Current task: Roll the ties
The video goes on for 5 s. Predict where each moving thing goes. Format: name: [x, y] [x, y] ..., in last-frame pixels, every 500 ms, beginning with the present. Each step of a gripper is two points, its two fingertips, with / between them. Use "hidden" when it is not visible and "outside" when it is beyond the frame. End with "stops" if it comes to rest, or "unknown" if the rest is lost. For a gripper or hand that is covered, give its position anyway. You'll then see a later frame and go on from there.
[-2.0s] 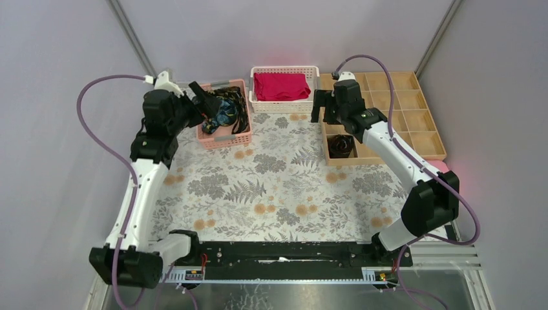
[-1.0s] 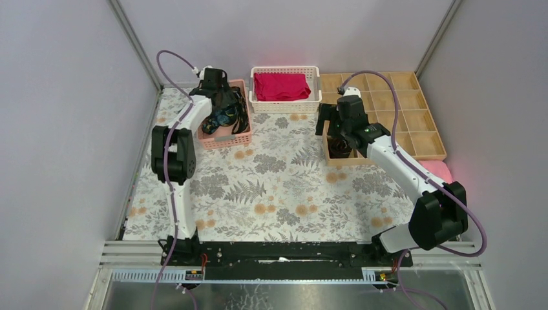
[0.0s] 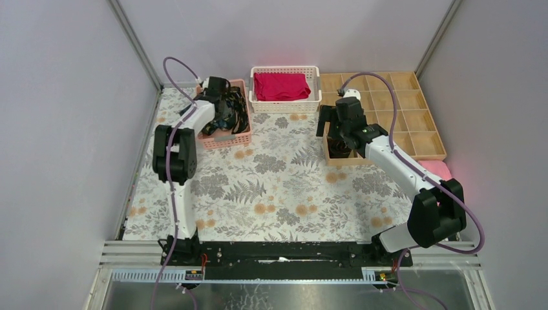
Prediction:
blue floral tie: [223, 115] [234, 117] [241, 130] [239, 161] [244, 178] [265, 170] [274, 167] stops
robot's left gripper: [220, 115]/[220, 115] [249, 93]/[249, 93] [196, 110]/[196, 110] [187, 139]/[187, 139] [251, 169]/[251, 169] [289, 157]/[301, 160] [257, 136]/[276, 137] [222, 173]/[231, 172] [216, 180]/[217, 179] [208, 179]/[221, 174] [216, 186]/[216, 186]
robot's right gripper: [319, 128]/[343, 130] [322, 130]/[344, 133] [335, 134]/[358, 136] [328, 150]/[348, 152] [329, 154]/[350, 157] [327, 153]/[349, 156] [315, 161]/[337, 161] [292, 167]/[313, 164] stops

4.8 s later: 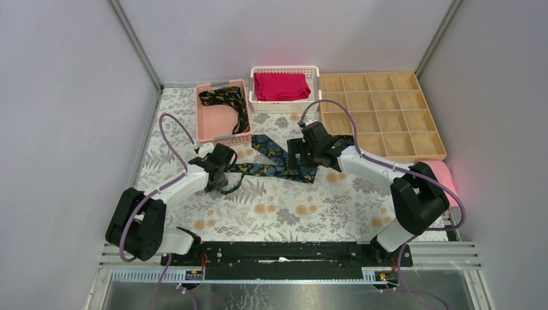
blue floral tie: [274, 167] [273, 165] [272, 164] [272, 164] [270, 167] [266, 170] [262, 172] [261, 171] [262, 171] [264, 171] [268, 183]
robot's left gripper: [211, 186]/[218, 184] [214, 170]/[214, 170] [215, 160]/[215, 160] [221, 164]/[221, 164] [216, 162]/[216, 162] [197, 181]/[197, 181] [198, 181]/[198, 181] [202, 176]/[202, 176] [198, 174]/[198, 174] stops
robot's right gripper: [289, 165]/[310, 162] [290, 165]/[310, 161] [285, 157]/[305, 153] [282, 156]/[302, 151] [282, 154]/[302, 149] [280, 145]/[300, 140] [264, 163]/[281, 151] [267, 152]/[279, 143] [269, 151]/[280, 144] [270, 150]/[275, 148] [289, 163]/[289, 163]

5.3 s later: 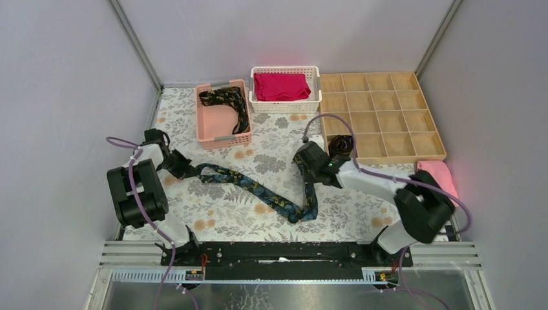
blue floral tie: [271, 195] [279, 195] [281, 193] [282, 191] stops
robot's left gripper: [198, 172]/[198, 172] [203, 177]/[203, 177] [207, 179]/[207, 179] stops
robot's right gripper: [307, 176]/[307, 176] [337, 173]/[337, 173] [361, 168]/[361, 168] [361, 190]/[365, 193] [357, 205]/[362, 212] [360, 210]/[360, 210] [365, 186]/[365, 186] [354, 195]/[365, 209] [348, 178]/[357, 187] [335, 169]/[335, 169] [339, 200]/[339, 200]

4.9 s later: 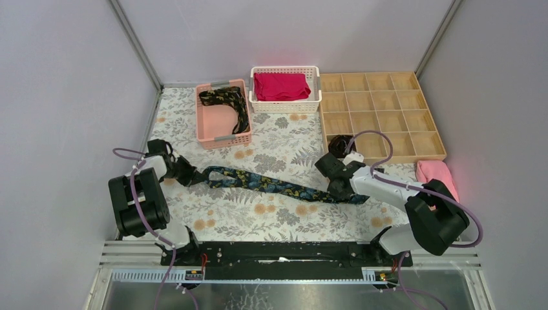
blue floral tie: [287, 188] [285, 194] [285, 194] [285, 194] [285, 194] [285, 194] [283, 174] [277, 156] [270, 141] [254, 131] [242, 140]
robot's left gripper: [207, 177]/[207, 177] [207, 177]/[208, 175] [203, 177]/[211, 165] [189, 166]/[200, 155] [199, 174]/[208, 169] [207, 178]/[211, 176] [222, 137]/[222, 137] [242, 94]/[242, 94] [236, 63]/[236, 63] [221, 31]/[221, 31] [214, 40]/[214, 40]
robot's right gripper: [338, 192]/[338, 192] [347, 210]/[347, 210] [345, 207]/[345, 207] [315, 170]/[316, 170] [311, 165]/[312, 165] [311, 165]/[312, 165] [321, 158]/[321, 158] [324, 153]/[325, 153] [293, 154]/[310, 146] [269, 151]/[284, 138] [248, 157]/[261, 140]

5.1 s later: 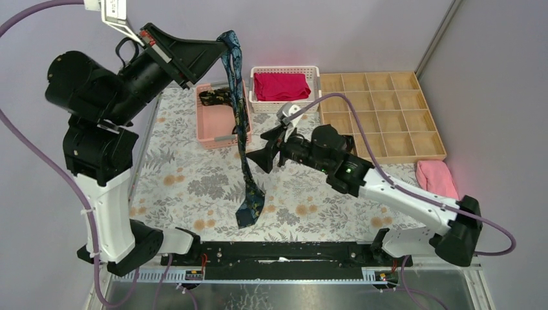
blue floral tie: [242, 142] [252, 148] [255, 155] [261, 157] [265, 158] [285, 144] [294, 125] [273, 128] [290, 106] [284, 120] [263, 139]
robot's left gripper: [219, 40]/[219, 40] [227, 41]/[227, 41] [233, 47]/[233, 47] [227, 51]/[227, 51] [227, 54]/[239, 55] [216, 73]/[236, 74] [257, 136]/[264, 139] [321, 153]/[333, 157] [301, 138]/[316, 135] [243, 135]/[258, 126] [180, 153]/[192, 140]
robot's right gripper: [247, 153]/[260, 135] [243, 122]/[261, 99] [214, 108]/[237, 88] [236, 88]/[254, 77] [248, 86]/[248, 86] [288, 62]/[288, 62] [275, 50]/[275, 50] [249, 57]/[249, 57] [281, 60]/[281, 60] [302, 85]/[302, 85] [278, 111]/[278, 111]

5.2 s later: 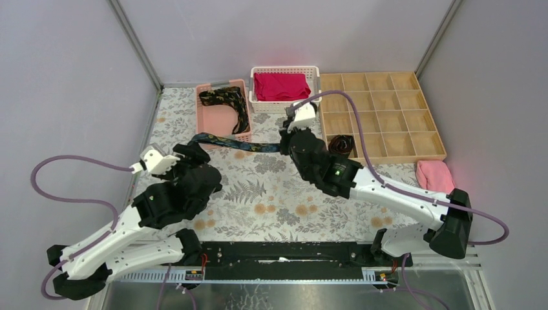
blue floral tie: [253, 146] [281, 185] [284, 198] [285, 198] [285, 197] [280, 196] [266, 194] [259, 194] [262, 193] stops
robot's left gripper: [182, 155]/[195, 142] [226, 178]/[233, 174] [242, 186]/[247, 183] [257, 195]/[260, 194] [250, 195]/[253, 194] [242, 192]/[244, 190] [208, 191]/[211, 187] [214, 195]/[214, 194] [235, 204]/[235, 204] [237, 189]/[238, 188] [239, 195]/[241, 194]
robot's right gripper: [282, 127]/[282, 127] [328, 152]/[328, 152] [334, 152]/[334, 152] [331, 154]/[331, 154] [331, 154]/[331, 154] [325, 156]/[325, 156] [304, 150]/[304, 150] stops

